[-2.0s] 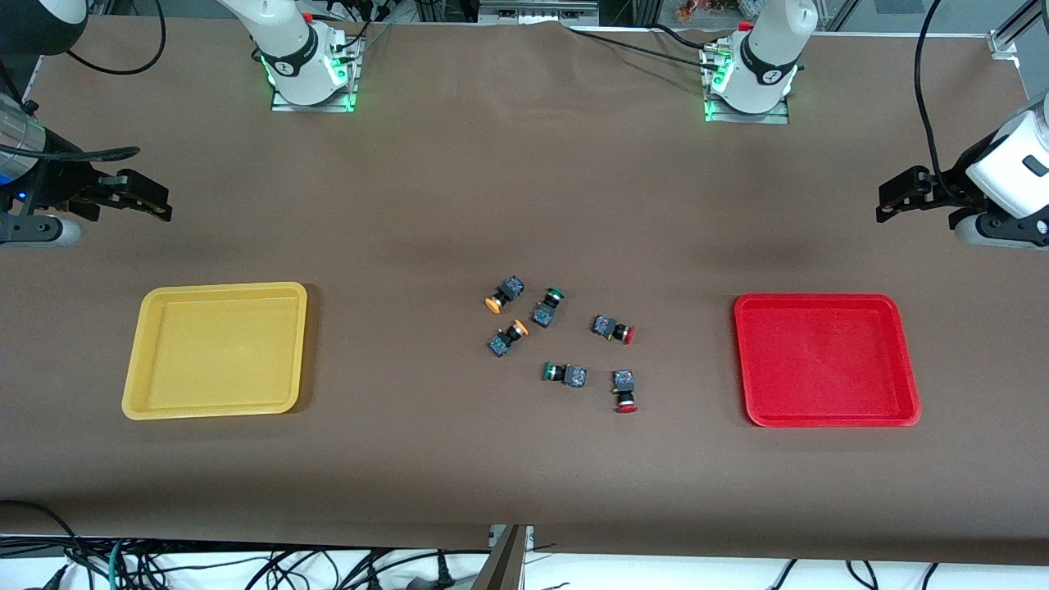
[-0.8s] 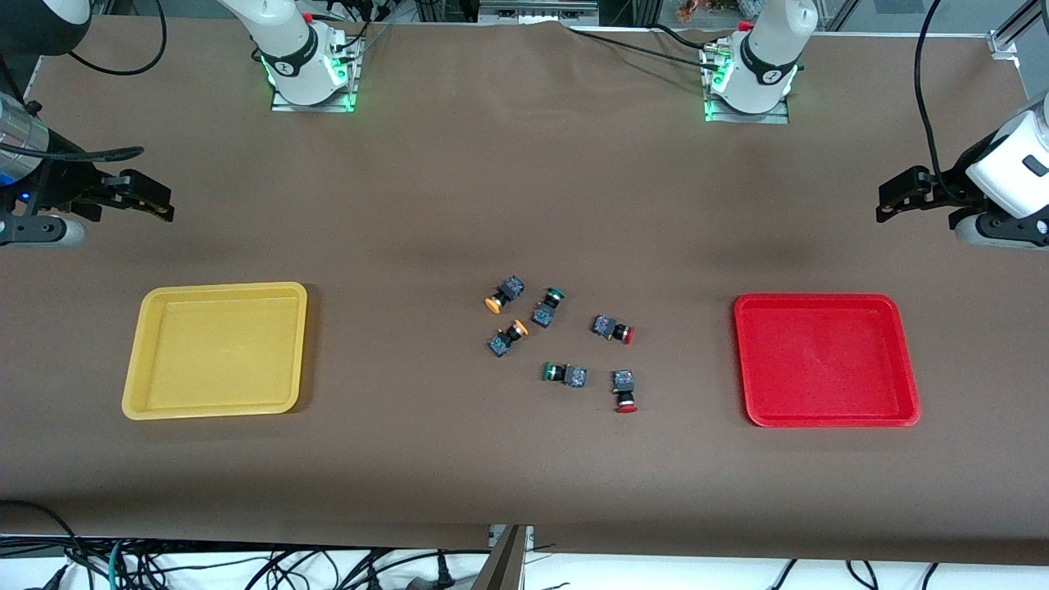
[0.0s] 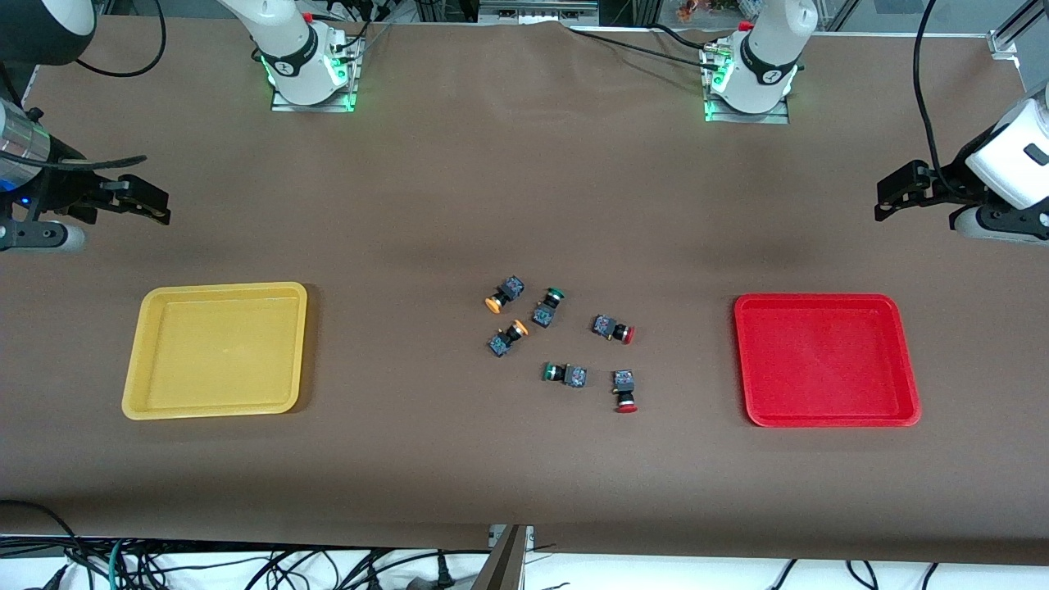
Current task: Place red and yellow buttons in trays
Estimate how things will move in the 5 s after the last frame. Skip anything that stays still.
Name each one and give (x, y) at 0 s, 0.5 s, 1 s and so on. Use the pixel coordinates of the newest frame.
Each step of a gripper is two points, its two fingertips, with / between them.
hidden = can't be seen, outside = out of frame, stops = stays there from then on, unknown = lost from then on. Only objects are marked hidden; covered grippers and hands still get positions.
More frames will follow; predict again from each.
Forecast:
yellow push button: (505, 293) (505, 293) (505, 293) (505, 293) (505, 293) (505, 293) (505, 293) (505, 293) (442, 328) (343, 340) (239, 348)
red push button: (613, 329) (613, 329) (613, 329) (613, 329) (613, 329) (613, 329) (613, 329) (613, 329) (613, 332) (645, 338) (683, 344)
robot's left gripper: (878, 215)/(947, 222) (804, 214)/(871, 221) (654, 228)/(714, 223) (607, 254)/(647, 219) (617, 284)/(637, 236) (620, 329)/(633, 282) (614, 350)/(626, 308) (610, 354)/(623, 313) (605, 349)/(616, 315) (608, 344)/(614, 326) (638, 349)/(646, 330)
robot's right gripper: (96, 217)/(163, 219) (139, 253)/(201, 252) (261, 291)/(314, 301) (386, 296)/(427, 319) (450, 290)/(486, 314) (475, 282)/(509, 306) (487, 275)/(521, 298) (499, 279)/(517, 291) (459, 313)/(476, 321) (297, 344)/(317, 347) (180, 341)/(202, 341)

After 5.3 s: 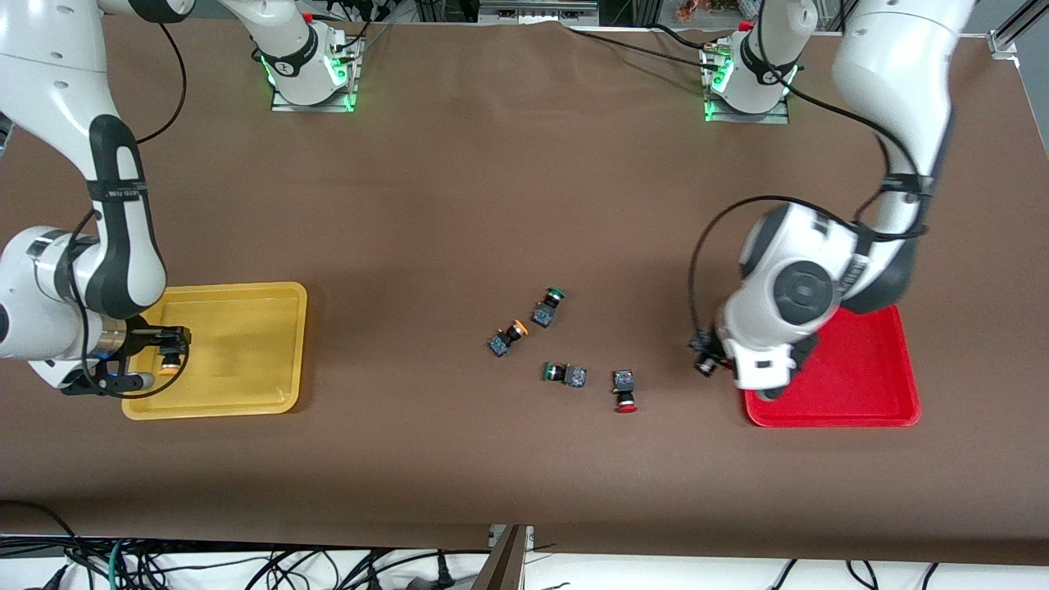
yellow push button: (508, 338) (508, 338) (508, 338) (508, 338) (508, 338) (503, 338) (459, 341) (415, 345) (368, 347) (315, 344) (262, 341)
red push button: (708, 347) (831, 343) (798, 339) (791, 341) stops
robot's left gripper: (702, 358)/(715, 341) (819, 350)/(839, 343) (787, 343)/(806, 343) (780, 340)/(798, 343) (780, 350)/(821, 355) (795, 363)/(847, 369) (711, 363)/(761, 366) (636, 366)/(683, 368) (608, 377)/(651, 376) (614, 384)/(647, 381) (621, 386)/(640, 383)
robot's right gripper: (164, 339)/(184, 338) (165, 342)/(188, 340) (193, 357)/(240, 355) (324, 337)/(366, 354) (423, 336)/(455, 364) (478, 326)/(506, 354) (489, 330)/(514, 354) (469, 350)/(484, 362) (329, 358)/(350, 363) (224, 354)/(244, 355) (221, 344)/(240, 345)

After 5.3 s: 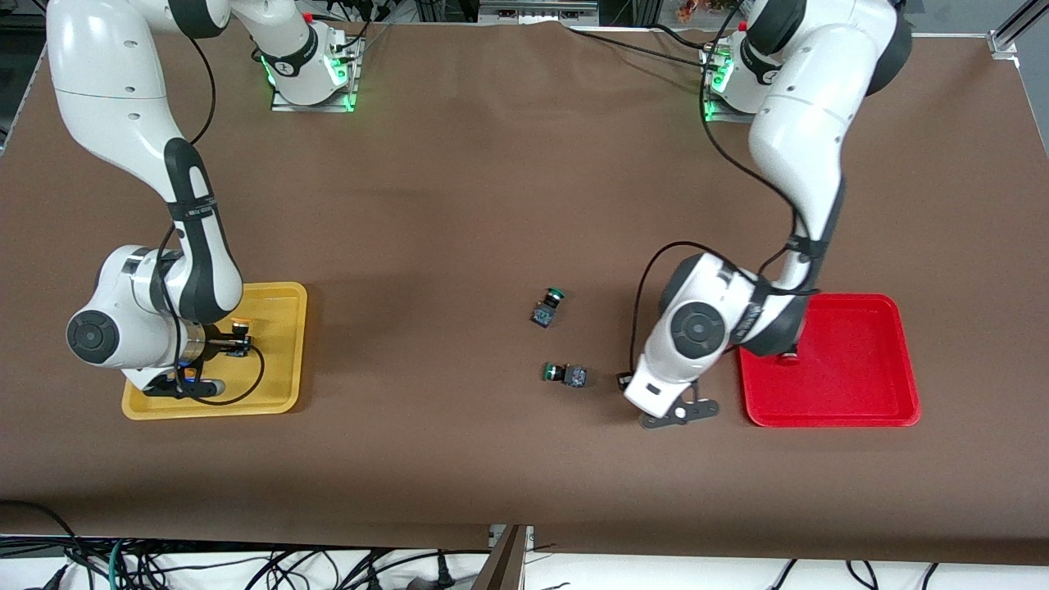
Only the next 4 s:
red push button: (631, 387) (710, 381) (789, 376) (865, 370) (860, 368) stops
robot's left gripper: (640, 387)/(659, 383) (762, 388)/(783, 386) (863, 378)/(883, 378) (856, 365)/(874, 366) (861, 356)/(901, 360) (929, 306)/(990, 312) (925, 256)/(990, 264) (898, 228)/(967, 234) (899, 223)/(967, 228)
robot's right gripper: (226, 343)/(246, 344) (187, 351)/(234, 348) (131, 312)/(186, 306) (114, 254)/(174, 244) (60, 223)/(130, 213) (62, 175)/(137, 163) (70, 181)/(143, 173) stops

